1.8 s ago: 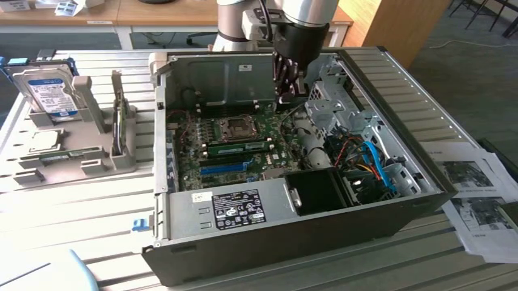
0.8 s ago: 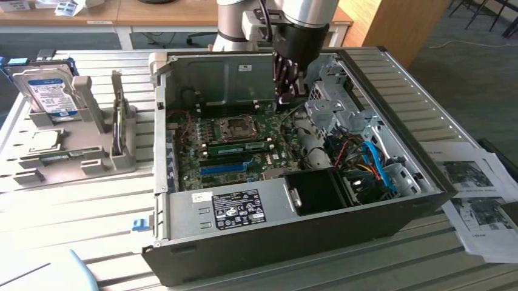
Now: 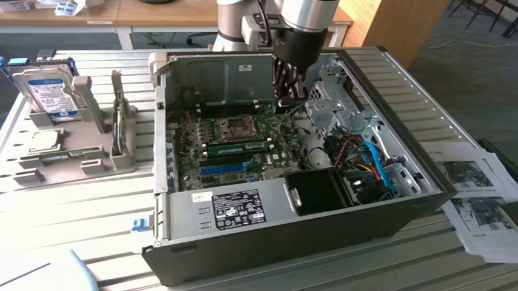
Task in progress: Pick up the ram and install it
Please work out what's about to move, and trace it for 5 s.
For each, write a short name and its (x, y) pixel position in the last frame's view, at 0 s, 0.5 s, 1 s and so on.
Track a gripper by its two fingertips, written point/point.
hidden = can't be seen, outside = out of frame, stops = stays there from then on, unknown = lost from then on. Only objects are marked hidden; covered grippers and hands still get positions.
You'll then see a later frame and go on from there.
black robot gripper: (281, 112)/(280, 108) (280, 114)/(280, 110) (280, 115)/(279, 111) (280, 117)/(279, 113) (279, 118)/(278, 114) (279, 120)/(278, 116) (278, 121)/(277, 117) (278, 122)/(277, 118) stops

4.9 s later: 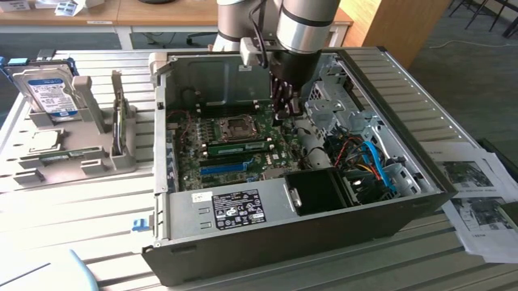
black robot gripper: (277, 125)/(276, 121) (277, 127)/(276, 123) (277, 128)/(276, 124) (276, 130)/(275, 126) (276, 132)/(275, 128) (275, 133)/(274, 129) (275, 135)/(274, 131) stops

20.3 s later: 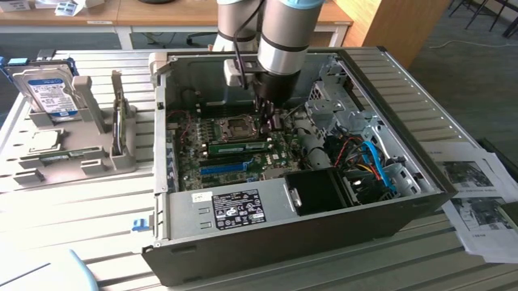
black robot gripper: (263, 138)/(262, 134) (258, 139)/(258, 135) (254, 139)/(253, 135) (249, 140)/(248, 136) (244, 140)/(244, 136) (239, 141)/(239, 137) (234, 141)/(233, 137) (230, 142)/(229, 138) stops

